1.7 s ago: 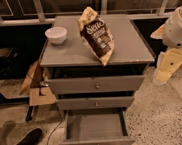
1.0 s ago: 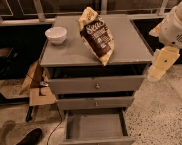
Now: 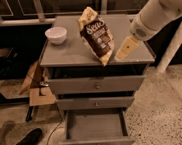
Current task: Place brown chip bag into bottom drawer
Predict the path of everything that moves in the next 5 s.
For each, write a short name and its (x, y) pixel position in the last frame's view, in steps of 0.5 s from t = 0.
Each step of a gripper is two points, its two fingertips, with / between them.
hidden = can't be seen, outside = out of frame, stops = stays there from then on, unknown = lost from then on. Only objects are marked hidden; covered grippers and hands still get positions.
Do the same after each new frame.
brown chip bag: (96, 36) (96, 36) (96, 36) (96, 36) (96, 36) (96, 36) (96, 36) (96, 36) (96, 36) (94, 37) (92, 38)
robot gripper: (117, 59)/(133, 28) (111, 53)/(128, 27) (107, 51)/(125, 27) (104, 51)/(123, 28) (102, 51)/(121, 29) (99, 50)/(119, 30) (96, 50)/(116, 31) (93, 50)/(113, 31) (91, 50)/(110, 32) (88, 51)/(107, 33) (88, 49)/(103, 33)

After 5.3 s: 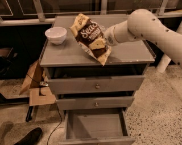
brown chip bag: (91, 39) (90, 39) (90, 39) (90, 38) (94, 35) (99, 34) (104, 38) (108, 46) (111, 63) (112, 80) (110, 88)
robot gripper: (90, 47)/(100, 33) (91, 45)/(97, 36) (92, 44)/(95, 38) (92, 43)/(95, 37) (96, 41)/(99, 35) (101, 42)/(104, 35) (106, 46)/(109, 38) (111, 54)/(113, 46) (115, 70)/(117, 62) (117, 86)/(118, 77) (116, 94)/(117, 86)

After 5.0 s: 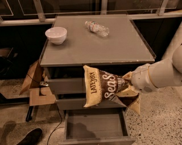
brown chip bag: (110, 88) (106, 97) (102, 106) (101, 113) (101, 117) (101, 119) (100, 122) (99, 124) (98, 125) (98, 125) (97, 123)
robot gripper: (116, 94)/(117, 86) (113, 102)/(113, 94) (109, 110)/(109, 103) (107, 116)/(107, 109) (107, 119)/(107, 112) (107, 121)/(106, 115) (106, 124)/(105, 118) (105, 126)/(104, 120) (104, 126)/(104, 121) (104, 125)/(103, 120) (103, 124)/(102, 119)

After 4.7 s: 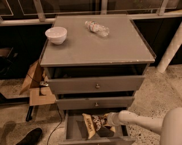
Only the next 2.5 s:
brown chip bag: (98, 124) (97, 123) (96, 121) (96, 119) stops
robot gripper: (104, 125)/(103, 120) (103, 123)/(102, 119) (102, 122)/(101, 117) (101, 121)/(100, 116) (100, 120)/(100, 116) (100, 121)/(100, 114)

